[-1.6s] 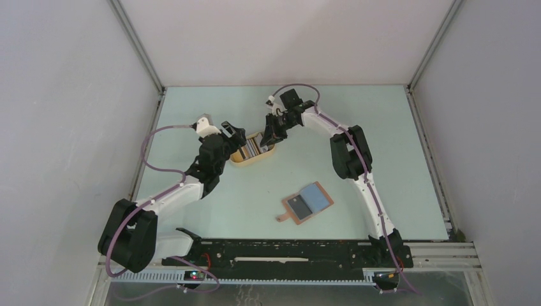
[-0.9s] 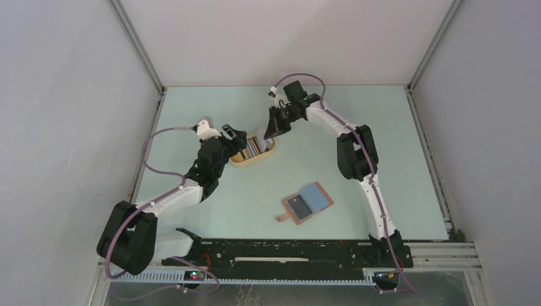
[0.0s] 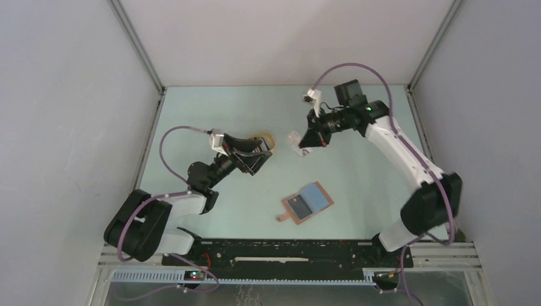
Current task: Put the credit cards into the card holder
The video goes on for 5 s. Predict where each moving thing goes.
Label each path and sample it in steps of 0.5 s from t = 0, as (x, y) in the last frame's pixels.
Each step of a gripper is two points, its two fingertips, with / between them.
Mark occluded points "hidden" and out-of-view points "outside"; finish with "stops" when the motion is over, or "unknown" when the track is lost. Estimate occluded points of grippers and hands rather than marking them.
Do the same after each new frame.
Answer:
white credit card: (298, 144) (305, 155) (312, 166) (312, 167) (310, 167) (309, 168) (309, 169) (310, 170) (314, 174) (316, 178) (317, 179)
robot's left gripper: (262, 141)/(270, 151) (289, 148)/(292, 166) (296, 153)/(299, 171) (298, 159)/(300, 169) (300, 163)/(301, 167) (301, 165)/(301, 168) (301, 167)/(301, 168) (302, 167)/(302, 167) (304, 173)/(304, 173) (309, 176)/(309, 176) (309, 177)/(309, 177)
robot's right gripper: (300, 145)/(300, 145) (318, 171)/(318, 171) (315, 168)/(315, 168) (314, 168)/(314, 168) (314, 167)/(314, 167) (312, 169)/(312, 169) (311, 171)/(311, 171) (313, 172)/(313, 164) (315, 174)/(315, 164) (314, 173)/(314, 167) (314, 171)/(314, 169)

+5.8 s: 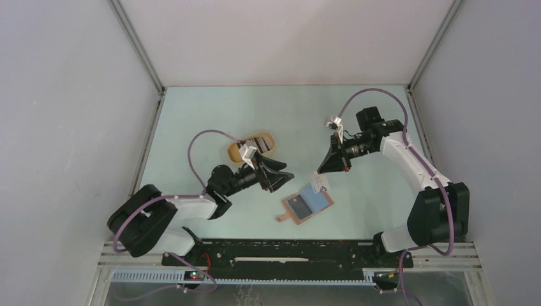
white credit card: (319, 182) (314, 186) (311, 190) (312, 195) (312, 196) (311, 194) (310, 195) (309, 194) (309, 194) (309, 194) (311, 186)
robot's left gripper: (287, 165)/(293, 174) (264, 163)/(280, 174) (274, 181)/(283, 184) (298, 198)/(299, 198) (295, 205)/(295, 205) (296, 200)/(296, 200) (294, 195)/(294, 195) (284, 201)/(293, 201) (281, 201)/(289, 199) (288, 199)/(289, 199) (278, 184)/(278, 184)
robot's right gripper: (318, 170)/(318, 170) (311, 174)/(311, 174) (309, 180)/(309, 180) (309, 182)/(309, 182) (310, 183)/(310, 183) (310, 183)/(310, 183) (310, 181)/(310, 181) (309, 182)/(309, 182) (308, 182)/(308, 182) (308, 182)/(308, 182) (315, 174)/(315, 174)

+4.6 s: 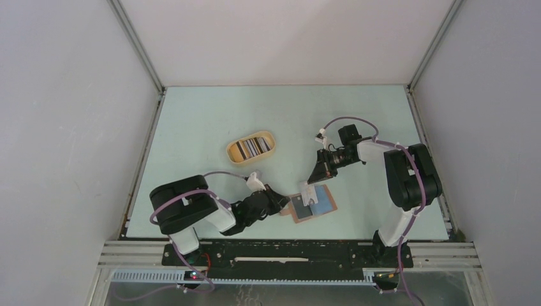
white credit card: (309, 194) (311, 184) (308, 180) (306, 180) (305, 180) (305, 181) (303, 182) (303, 186) stops
brown card holder with blue pockets: (312, 203) (303, 190) (299, 185) (299, 185) (300, 184) (300, 184) (300, 185) stops
robot's left gripper: (288, 198)/(288, 198) (277, 183)/(277, 183) (274, 179)/(280, 178) (284, 189)/(284, 189) stops
robot's right gripper: (308, 181)/(308, 181) (314, 173)/(314, 173) (307, 167)/(307, 167) (307, 169)/(307, 169) (306, 168)/(306, 168) (306, 170)/(306, 170) (304, 170)/(304, 170) (303, 175)/(303, 175) stops

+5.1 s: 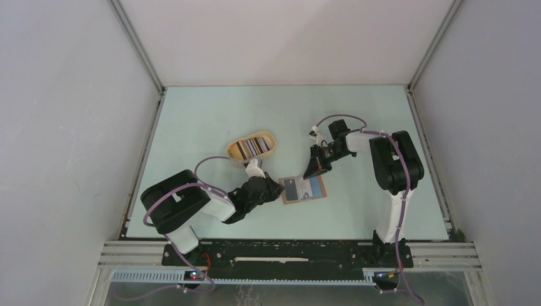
robot's right gripper: (304, 177)/(304, 177) (303, 178)/(303, 178) (302, 177)/(302, 177) (300, 178)/(300, 178) (299, 179)/(301, 179) (301, 177)/(306, 176) (308, 174)/(309, 174) (309, 183)/(309, 183) (310, 186)/(310, 186) (307, 188)/(307, 188) (306, 190)/(306, 190)

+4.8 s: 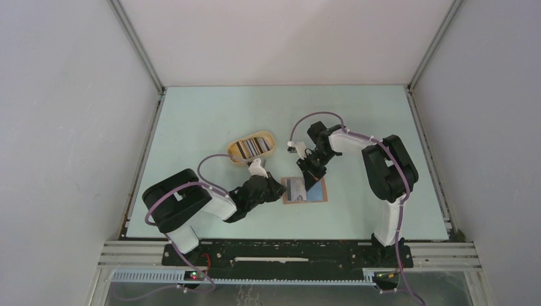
robot's left gripper: (286, 188)/(286, 188) (286, 188)/(286, 188) (286, 188)/(286, 188) (287, 188)/(287, 188) (287, 188)/(287, 188) (286, 188)/(286, 188) (285, 183)/(286, 183) (279, 177)/(283, 178) (245, 146)/(267, 150) (224, 125)/(246, 122) (222, 140)/(239, 133)
robot's right gripper: (306, 189)/(306, 189) (305, 189)/(305, 189) (304, 189)/(304, 188) (302, 189)/(302, 189) (301, 190)/(301, 189) (300, 189)/(301, 189) (298, 188)/(299, 187) (298, 183)/(299, 182) (301, 167)/(303, 162) (267, 130)/(273, 120) (251, 142)/(261, 139)

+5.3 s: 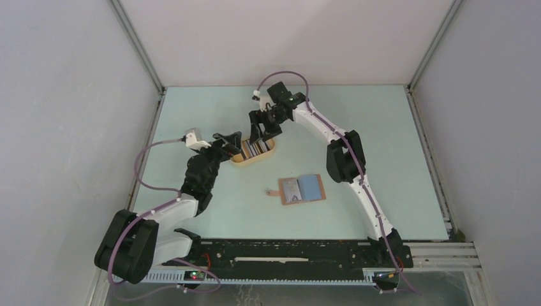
robot's right gripper: (251, 144)/(263, 141) (247, 146)/(262, 143) (245, 148)/(260, 146) (242, 148)/(255, 148) (240, 148)/(252, 149) (241, 151)/(253, 152) (244, 150)/(255, 152) (247, 146)/(257, 148) (252, 145)/(259, 146) (255, 144)/(260, 145) (257, 144)/(260, 145)

